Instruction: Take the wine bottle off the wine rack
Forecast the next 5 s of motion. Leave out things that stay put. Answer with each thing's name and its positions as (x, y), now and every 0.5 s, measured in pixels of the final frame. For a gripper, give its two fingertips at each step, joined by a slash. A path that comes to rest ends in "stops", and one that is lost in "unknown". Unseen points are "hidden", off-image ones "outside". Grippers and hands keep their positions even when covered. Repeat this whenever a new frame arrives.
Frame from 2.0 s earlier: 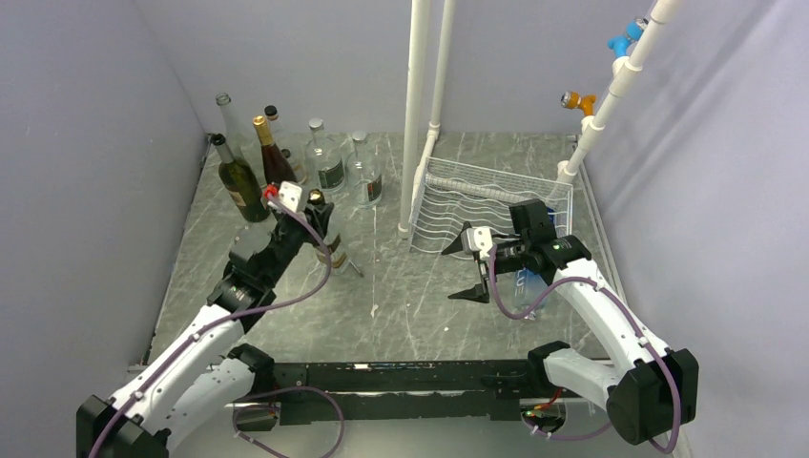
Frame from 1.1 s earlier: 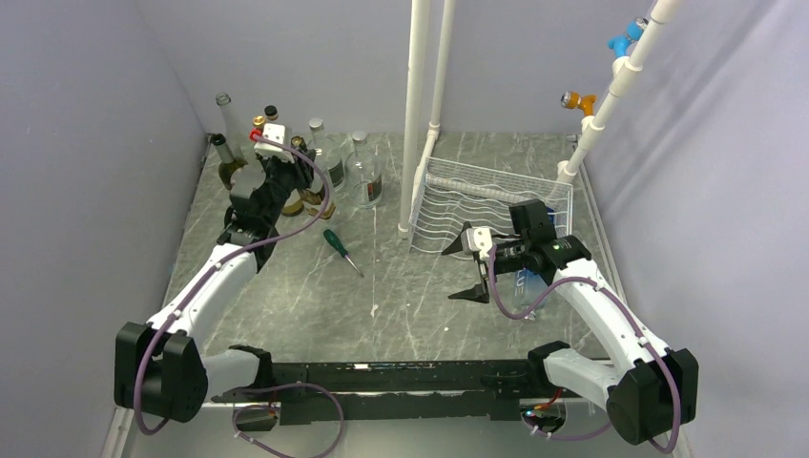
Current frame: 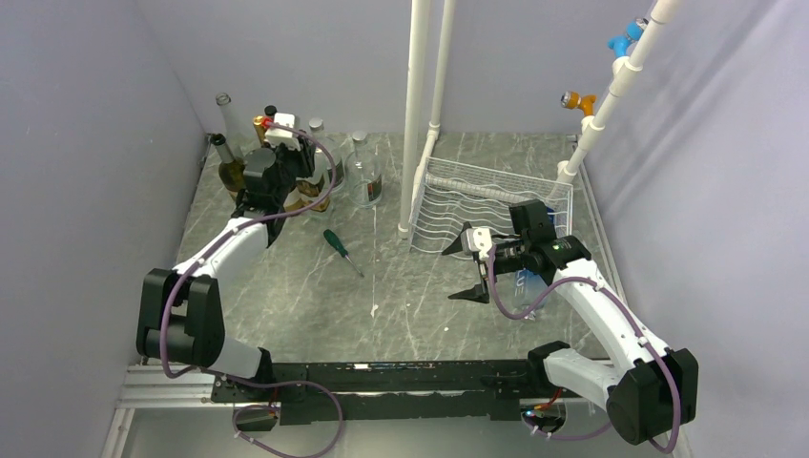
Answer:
robot's left gripper: (303, 142)/(313, 143) (306, 144)/(316, 145) (296, 125)/(318, 129) (281, 120)/(317, 124) (277, 150)/(313, 150) (292, 204)/(322, 204) (325, 232)/(348, 235) (370, 248)/(391, 258) (410, 262)/(430, 277) (441, 271)/(460, 287) (457, 275)/(477, 289)
robot's right gripper: (449, 296)/(442, 254) (449, 296)/(442, 254) (449, 296)/(442, 254) (449, 296)/(442, 254) (452, 295)/(446, 253) (463, 285)/(462, 243) (472, 278)/(475, 236) (471, 274)/(476, 233) (474, 263)/(483, 224) (476, 256)/(487, 218) (478, 244)/(494, 210)

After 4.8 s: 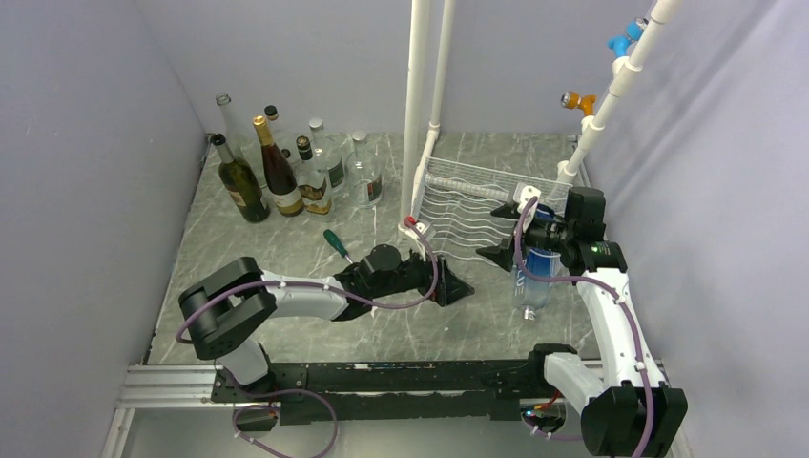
blue square glass bottle: (536, 258) (536, 258) (536, 258) (536, 258) (536, 258) (537, 258) (537, 257) (535, 258) (528, 264) (517, 273) (505, 283)
robot's left gripper: (454, 275)/(473, 289) (462, 274)/(486, 283) (481, 279)/(506, 285) (498, 283)/(523, 286) (506, 288)/(530, 290) (516, 291)/(538, 294) (523, 293)/(542, 294) (516, 293)/(532, 294) (500, 297)/(516, 299) (480, 298)/(494, 301) (462, 297)/(475, 301)
robot's right gripper: (477, 249)/(491, 213) (480, 232)/(502, 201) (485, 219)/(513, 195) stops

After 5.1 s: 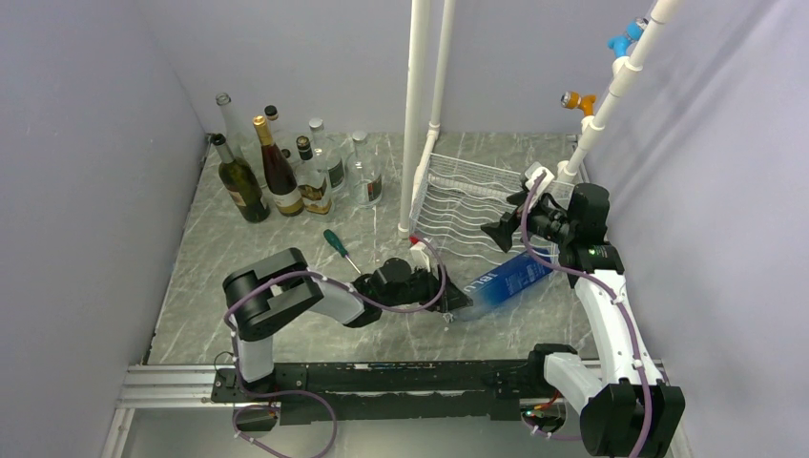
blue square glass bottle: (503, 283) (488, 289) (475, 291) (468, 290) (468, 290) (467, 292) (465, 294) (464, 296) (464, 295) (466, 289) (464, 287)
robot's left gripper: (458, 297)/(471, 301) (442, 297)/(454, 298) (429, 296)/(440, 295) (423, 294)/(433, 292) (422, 296)/(433, 294) (422, 296)/(433, 294) (422, 296)/(432, 293) (413, 295)/(424, 292) (384, 270)/(401, 276) (367, 274)/(386, 282) (375, 264)/(390, 285)
robot's right gripper: (482, 225)/(507, 199) (474, 250)/(490, 217) (463, 292)/(460, 251) (454, 314)/(444, 274) (449, 316)/(438, 278) (446, 316)/(435, 281) (442, 309)/(433, 284) (436, 310)/(427, 284) (441, 315)/(432, 289) (441, 305)/(435, 279) (441, 299)/(437, 274)

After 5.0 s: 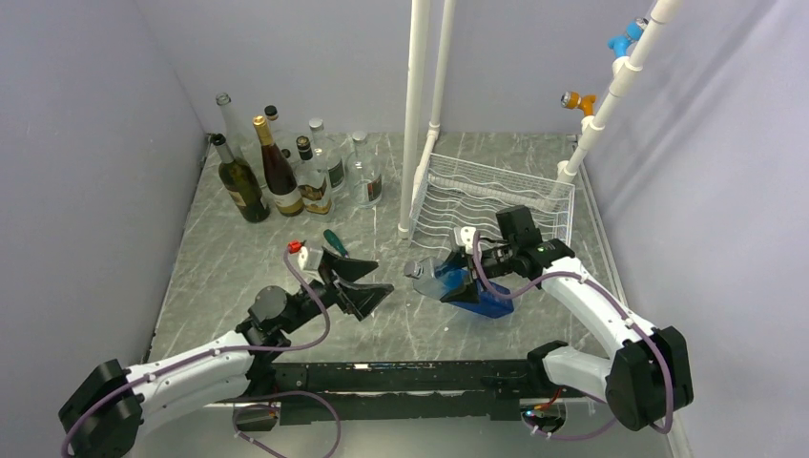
robot's left gripper: (377, 264)/(392, 285) (401, 262)/(415, 299) (424, 257)/(434, 297) (439, 265)/(446, 302) (443, 267)/(449, 292) stops

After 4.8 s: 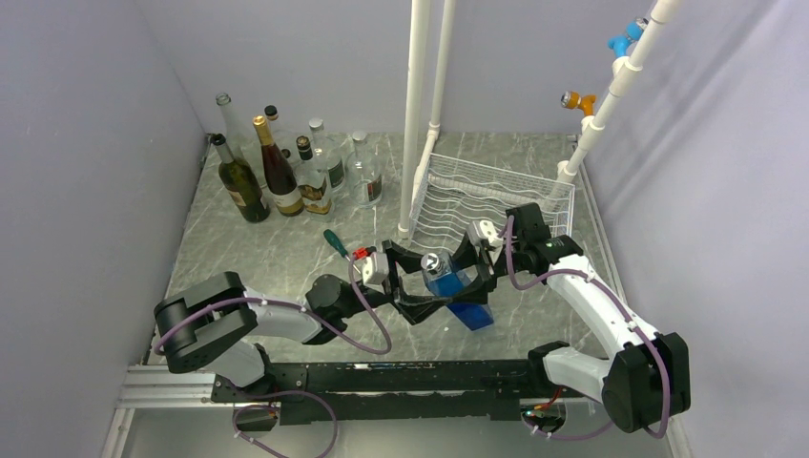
blue square glass bottle: (459, 292) (459, 294) (451, 299) (434, 294) (411, 283) (375, 257) (331, 234) (292, 215) stops
robot's left gripper: (443, 262)/(452, 298) (447, 262)/(454, 287) (447, 266)/(453, 290) (435, 261)/(442, 288) (410, 247)/(421, 271) (373, 223)/(390, 243) (320, 198)/(343, 210) (268, 180)/(294, 184) (266, 185)/(291, 187) (249, 178)/(291, 180) (240, 194)/(283, 203)
robot's right gripper: (445, 299)/(437, 274) (445, 300)/(438, 274) (447, 305)/(436, 267) (450, 302)/(439, 260) (454, 299)/(444, 256) (454, 297)/(445, 255) (454, 296)/(445, 254) (454, 296)/(445, 254) (453, 296)/(445, 254) (455, 293)/(448, 251) (474, 244)/(489, 211)

